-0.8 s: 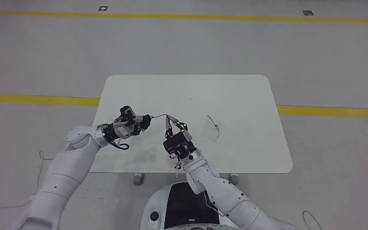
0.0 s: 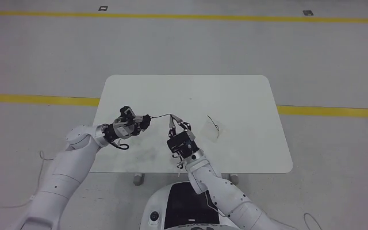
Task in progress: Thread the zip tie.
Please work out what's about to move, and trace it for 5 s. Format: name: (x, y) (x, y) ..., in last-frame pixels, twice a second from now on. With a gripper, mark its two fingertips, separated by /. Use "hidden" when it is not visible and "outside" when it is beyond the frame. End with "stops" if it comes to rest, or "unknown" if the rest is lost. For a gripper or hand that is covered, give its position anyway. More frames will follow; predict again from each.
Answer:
robot's right gripper: (171, 114)/(171, 114) (173, 114)/(173, 114) (170, 116)/(170, 116) (167, 121)/(167, 121) (162, 127)/(164, 125) (149, 133)/(164, 121) (150, 126)/(160, 118) (154, 120)/(155, 120) stops

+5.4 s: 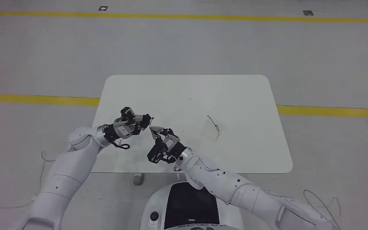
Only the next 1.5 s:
black drawstring pouch: (145, 121) (143, 118) (131, 112) (128, 112)
robot's left gripper: (151, 118)/(150, 117) (149, 116)/(148, 115) (136, 107)/(136, 107) (136, 111)/(136, 111)
robot's right gripper: (151, 126)/(151, 126) (152, 127)/(153, 126) (159, 127)/(164, 121) (153, 137)/(178, 115)

